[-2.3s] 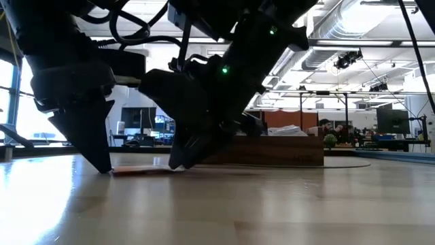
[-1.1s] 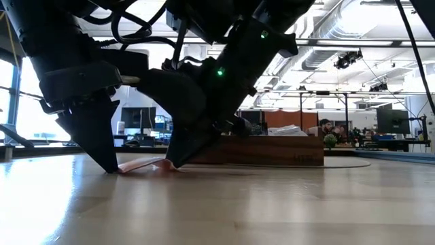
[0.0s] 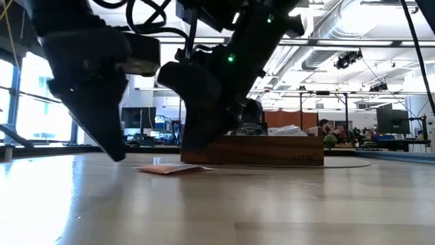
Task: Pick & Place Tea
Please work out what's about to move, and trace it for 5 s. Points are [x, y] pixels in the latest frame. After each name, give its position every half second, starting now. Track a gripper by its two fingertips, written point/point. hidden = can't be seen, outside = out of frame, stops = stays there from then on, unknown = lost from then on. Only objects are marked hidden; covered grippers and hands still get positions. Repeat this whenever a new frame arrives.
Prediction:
white and orange tea packet: [174, 168] [181, 165] [207, 156] [274, 101] [283, 118] [293, 134] stops
robot's left gripper: [120, 160]/[122, 160] [126, 159]/[129, 159] [129, 156]/[132, 156] [130, 156]/[133, 155] [130, 156]/[134, 156] [131, 156]/[134, 155] [132, 156]/[135, 155] [18, 123]/[0, 121] outside outside [28, 118]/[16, 118]
robot's right gripper: [186, 148]/[197, 148] [191, 168]/[201, 165] [211, 146]/[211, 146] [272, 87]/[272, 87] [290, 123]/[290, 122] [289, 113]/[288, 109] [284, 117]/[284, 117] [224, 70]/[224, 70] [231, 57]/[231, 58] [228, 55]/[228, 55] [225, 50]/[225, 50]

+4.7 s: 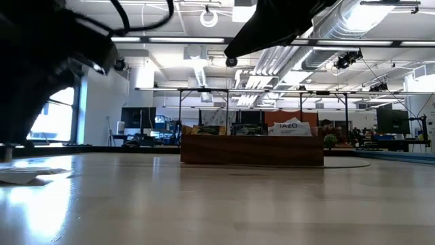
white and orange tea packet: [20, 175] [20, 175] [29, 176] [160, 170] [164, 170] [166, 171] [169, 171] [172, 176] stops
robot's left gripper: [17, 150]/[2, 151] [13, 119]/outside [15, 175]/outside [159, 160]/[160, 159] [154, 143]/[156, 145] [145, 169]/[147, 173] [138, 171]/[140, 174] [120, 173]/[119, 172] [143, 160]/[141, 158] [146, 163]/[143, 161] [148, 164]/[146, 163]
robot's right gripper: [227, 54]/[227, 54] [220, 39]/[220, 39] [221, 41]/[221, 41] [220, 39]/[220, 40] [208, 96]/[208, 96] [201, 151]/[201, 151] [200, 151]/[200, 151] [201, 155]/[201, 155] [214, 134]/[214, 134] [219, 142]/[225, 145] [206, 177]/[214, 176]

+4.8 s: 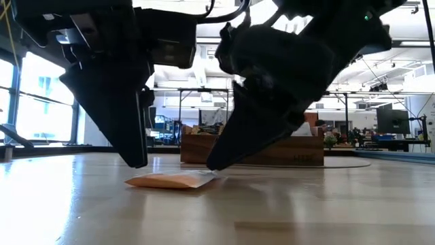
white and orange tea packet: [175, 179] [173, 177] [218, 169] [261, 146] [293, 125] [294, 127] [288, 124] [288, 123] [289, 127] [291, 137] [291, 137]
robot's left gripper: [145, 165]/[142, 164] [151, 163]/[149, 163] [144, 164]/[143, 166] [145, 160]/[146, 163] [145, 160]/[146, 163] [146, 160]/[146, 163] [146, 160]/[146, 163] [146, 160]/[146, 163] [146, 160]/[146, 163] [145, 160]/[145, 163] [121, 77]/[121, 76]
robot's right gripper: [210, 166]/[217, 167] [207, 186]/[213, 183] [219, 175]/[219, 175] [286, 89]/[286, 89] [304, 113]/[304, 112] [300, 121]/[301, 121] [292, 107]/[292, 107] [292, 104]/[292, 104] [294, 112]/[294, 111] [298, 122]/[298, 115] [296, 39]/[296, 38]

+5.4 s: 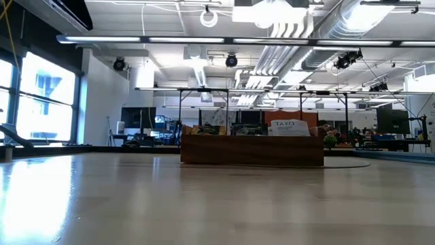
robot's left gripper: [92, 29]/[92, 25] [100, 40]/[99, 34] [103, 34]/[100, 27] [117, 61]/[117, 55] [122, 77]/[122, 71] [121, 81]/[122, 76] stops
robot's right gripper: outside outside outside outside/[366, 2] [350, 27]/[347, 30] [339, 57]/[337, 60] stops

